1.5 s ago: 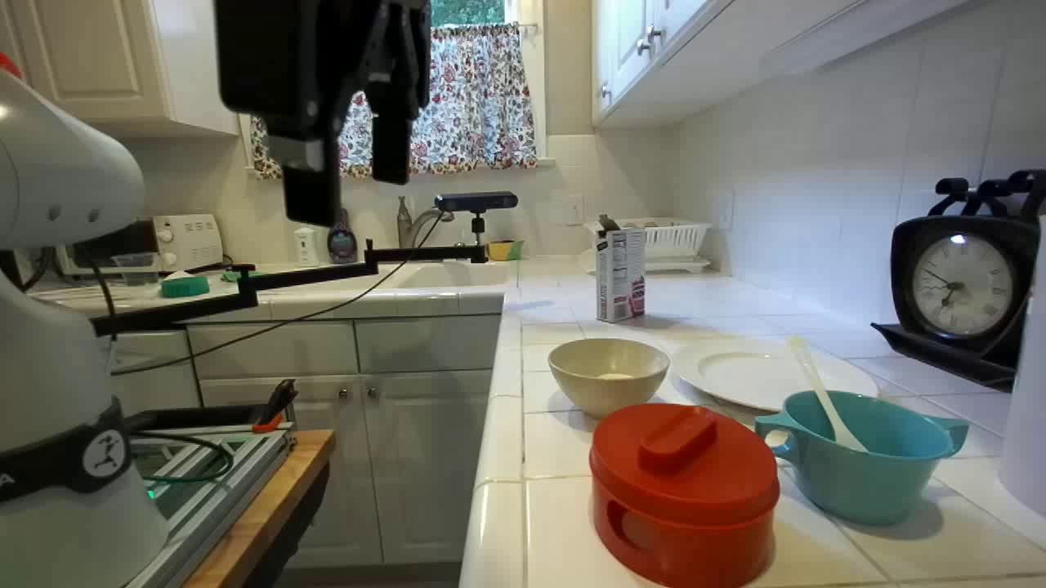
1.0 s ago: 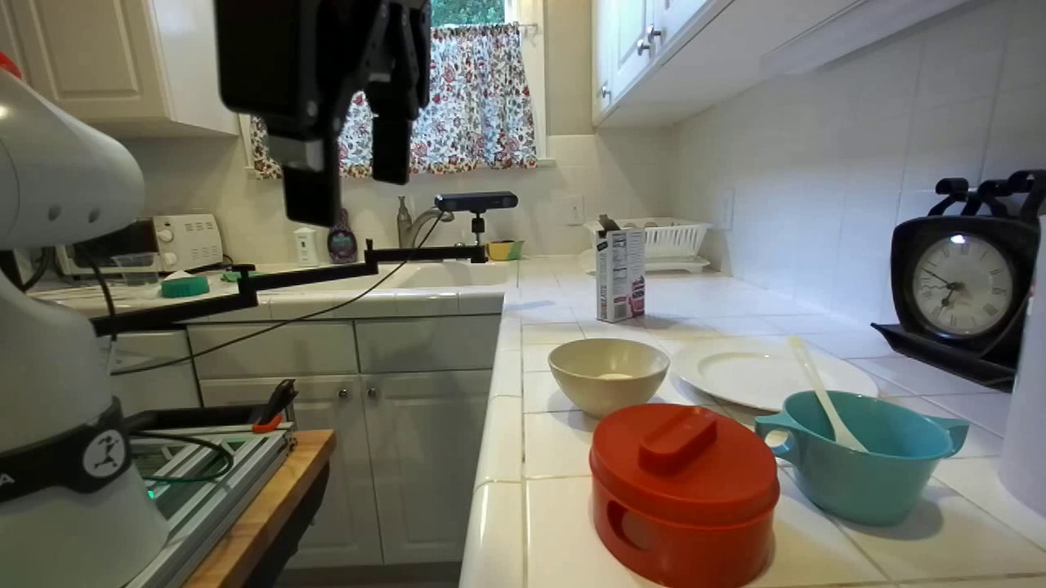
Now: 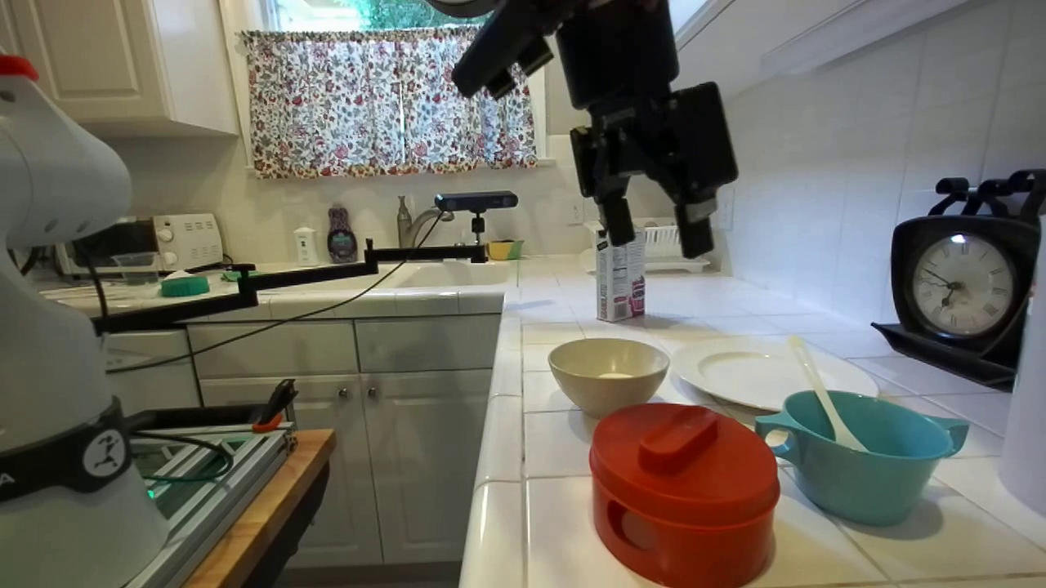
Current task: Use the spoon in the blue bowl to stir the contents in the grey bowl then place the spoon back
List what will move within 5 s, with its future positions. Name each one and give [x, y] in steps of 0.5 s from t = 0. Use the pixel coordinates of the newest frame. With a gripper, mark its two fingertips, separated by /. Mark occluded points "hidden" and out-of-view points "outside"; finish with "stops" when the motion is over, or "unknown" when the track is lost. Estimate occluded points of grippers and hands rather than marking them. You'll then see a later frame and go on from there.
gripper: [691, 254]/[623, 244] [794, 274]/[694, 284] [801, 263]/[701, 282] [825, 299]/[722, 318] [843, 311]/[743, 337] [853, 359]/[771, 378] [840, 345]/[790, 359] [825, 346]/[799, 354] [818, 348]/[815, 349] [815, 344]/[814, 344] [869, 338]/[810, 361]

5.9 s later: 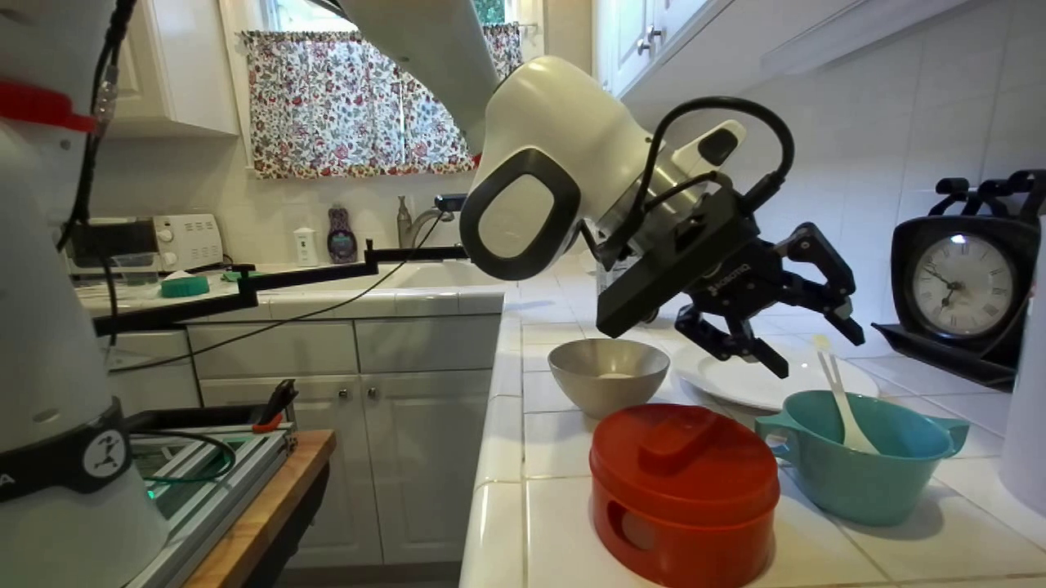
white plastic spoon: [847, 407] [848, 407] [871, 412] [886, 398] [878, 330] [801, 250] [690, 229] [593, 225] [581, 275] [608, 305] [628, 327]
blue two-handled bowl: [861, 456] [862, 456] [874, 462] [891, 469] stops
gripper: [855, 339]/[784, 372] [881, 340]/[818, 371] [856, 356]/[852, 359] [864, 342]/[862, 344] [872, 260]/[869, 262] [787, 179]/[785, 180] [690, 166]/[688, 167] [592, 168]/[589, 169] [588, 225]/[586, 225] [617, 253]/[615, 253] [640, 284]/[638, 285]

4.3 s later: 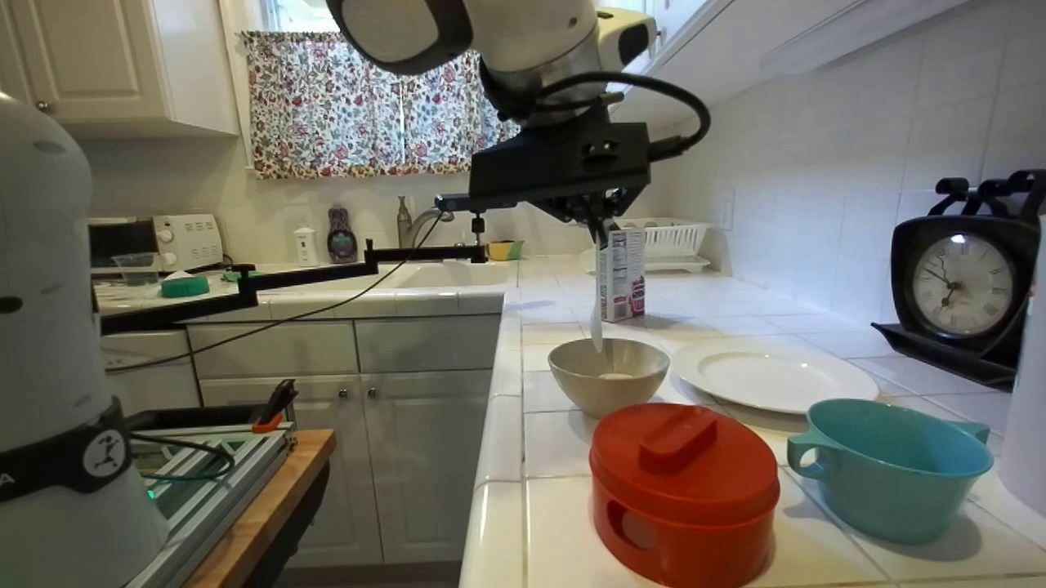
white plastic spoon: [598, 294] [618, 317] [635, 336] [633, 329] [621, 328] [609, 322] [614, 321] [620, 321] [626, 320] [631, 326] [636, 332]
grey bowl: [608, 376] [612, 376] [618, 375] [628, 371] stops
gripper: [601, 238]/[599, 238] [635, 270]/[632, 270] [641, 287]/[639, 287] [635, 275]/[633, 276] [622, 277]/[620, 278] [608, 269]/[606, 269] [636, 278]/[634, 278] [646, 277]/[644, 277] [626, 265]/[624, 265] [631, 282]/[629, 282] [641, 282]/[639, 282]

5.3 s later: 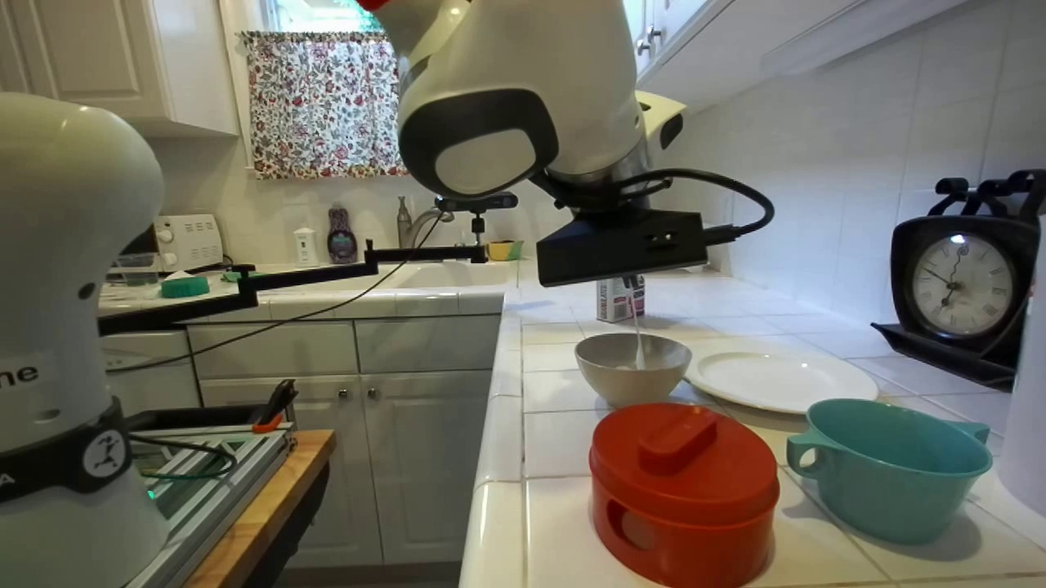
white plastic spoon: [637, 335] [610, 327] [619, 333] [659, 333] [661, 331] [655, 330] [654, 328] [660, 326] [666, 323] [658, 319] [667, 328]
grey bowl: [633, 369] [633, 369] [633, 369] [645, 369] [658, 366] [664, 364] stops
white plate: [773, 377] [773, 377] [773, 377] [775, 377] [787, 374] [793, 372] stops
gripper: [633, 282]/[631, 282] [608, 275]/[606, 276] [620, 286]/[618, 286] [658, 283]/[656, 283] [656, 278]/[654, 279] [647, 280]/[646, 280] [652, 284]/[650, 285] [673, 279]/[671, 279] [667, 267]/[665, 268] [651, 270]/[649, 271] [666, 282]/[664, 283]

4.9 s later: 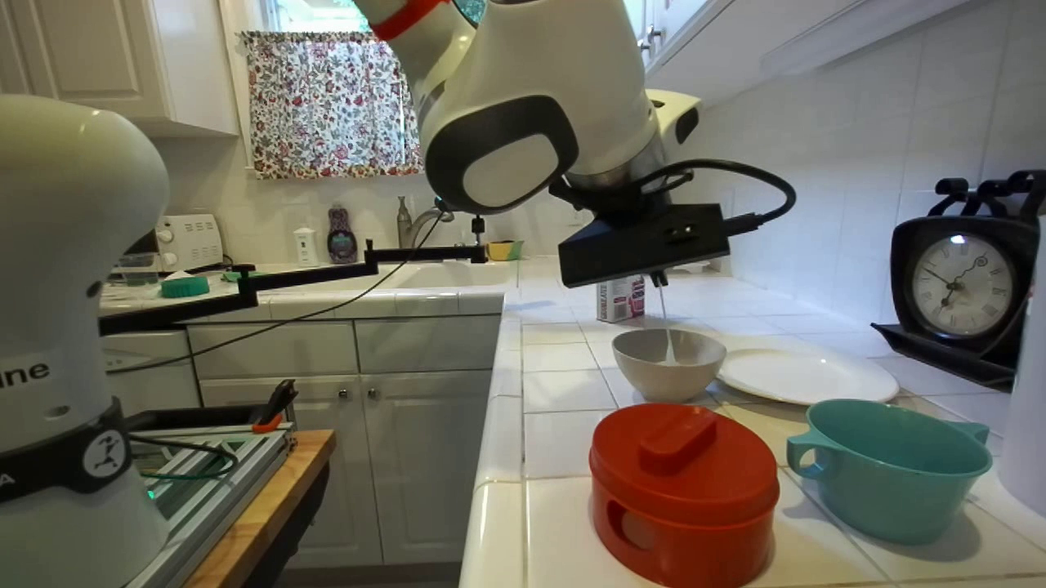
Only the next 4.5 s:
white plastic spoon: [667, 332] [670, 307] [707, 285] [794, 288] [831, 326] [834, 377] [846, 404] [891, 417] [901, 420] [901, 420]
gripper: [663, 281]/[661, 281] [662, 256]/[660, 256] [694, 229]/[692, 229] [770, 206]/[768, 207] [838, 261]/[834, 263] [831, 302]/[828, 302] [845, 329]/[842, 330] [894, 333]/[836, 344] [875, 282]/[777, 310] [862, 270]/[762, 305]

